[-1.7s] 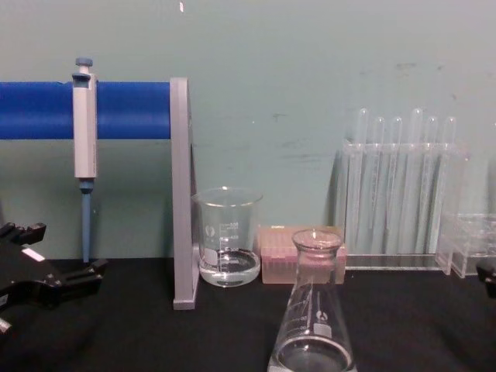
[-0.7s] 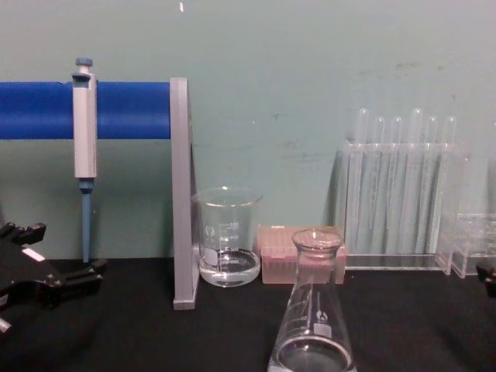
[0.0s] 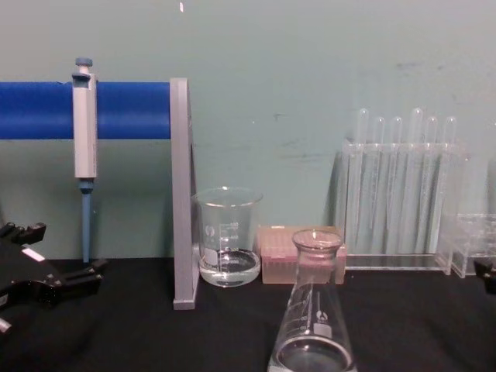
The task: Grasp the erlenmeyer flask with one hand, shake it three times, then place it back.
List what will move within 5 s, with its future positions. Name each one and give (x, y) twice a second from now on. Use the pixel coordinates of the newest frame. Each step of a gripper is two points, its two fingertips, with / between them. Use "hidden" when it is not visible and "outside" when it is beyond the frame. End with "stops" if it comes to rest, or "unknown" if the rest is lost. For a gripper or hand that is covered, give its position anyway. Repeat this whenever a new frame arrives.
robot's right gripper: (481, 263)/outside (452, 268)/outside (416, 278)/(463, 244) (367, 288)/(412, 252) (323, 294)/(370, 258) (288, 289)/(336, 254) (273, 282)/(321, 248) (273, 275)/(321, 243) (274, 274)/(320, 243) (285, 266)/(309, 250) (286, 265)/(308, 250)

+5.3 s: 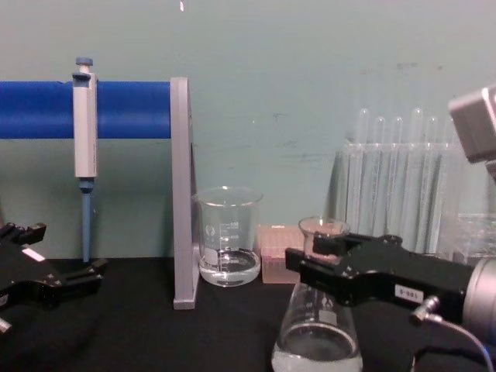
glass erlenmeyer flask: (319, 304) (332, 262) (343, 217) (360, 188) (363, 182) (350, 188) (317, 198) (277, 210) (263, 218) (302, 205) (340, 192)
robot's right gripper: (291, 253)/(313, 239) (307, 207)/(330, 196) (322, 156)/(346, 146) (341, 124)/(366, 115) (343, 121)/(369, 112) (335, 127)/(360, 118) (291, 136)/(317, 126) (246, 142)/(272, 130) (221, 150)/(248, 136) (256, 141)/(282, 129) (316, 131)/(340, 121)

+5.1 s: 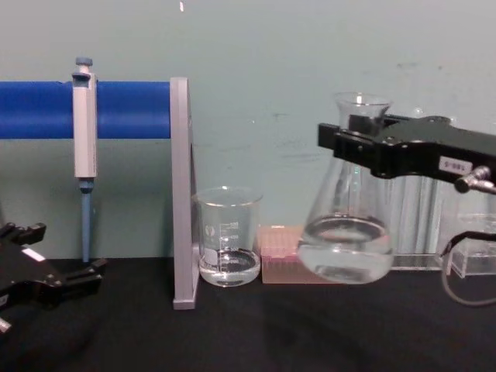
glass erlenmeyer flask: (348, 190) (361, 189) (374, 188) (335, 200) (284, 215) (245, 234) (225, 245) (249, 228) (306, 198) (342, 191) (378, 184)
robot's right gripper: (328, 130)/(353, 120) (369, 128)/(395, 119) (364, 129)/(390, 121) (315, 136)/(340, 126) (253, 148)/(279, 137) (203, 164)/(230, 148) (181, 173)/(208, 155) (213, 158)/(239, 143) (288, 132)/(312, 121) (347, 124)/(372, 115) (381, 123)/(406, 114)

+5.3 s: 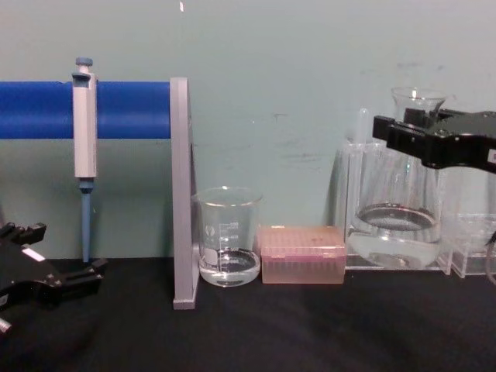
glass erlenmeyer flask: (399, 180) (358, 188) (316, 196) (303, 210) (296, 227) (295, 247) (295, 269) (294, 287) (295, 299) (296, 308) (295, 315)
robot's right gripper: (380, 123)/(406, 114) (338, 127)/(362, 118) (287, 133)/(312, 123) (278, 138)/(303, 128) (271, 164)/(296, 154) (271, 186)/(295, 175) (270, 209)/(293, 198) (268, 227)/(291, 215) (266, 242)/(289, 229) (266, 252)/(288, 239) (265, 262)/(287, 249)

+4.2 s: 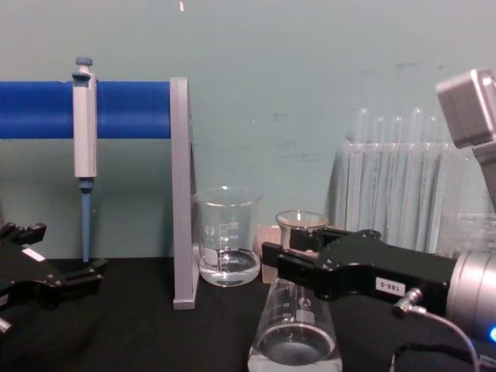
glass erlenmeyer flask: (296, 303) (296, 311) (295, 317) (296, 320) stops
robot's right gripper: (267, 247)/(290, 234) (265, 256)/(287, 243) (265, 265)/(287, 251) (266, 269)/(288, 255) (263, 270)/(290, 252) (253, 276)/(301, 247) (255, 278)/(303, 247) (291, 286)/(336, 253) (330, 282)/(374, 247) (369, 238)/(421, 217) (395, 247)/(455, 234)

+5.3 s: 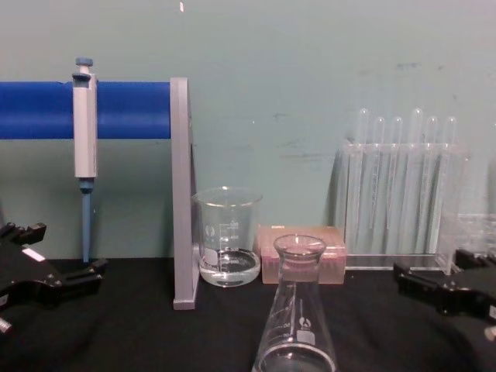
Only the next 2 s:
robot's right gripper: (398, 268)/(458, 254) (396, 284)/(456, 269) stops

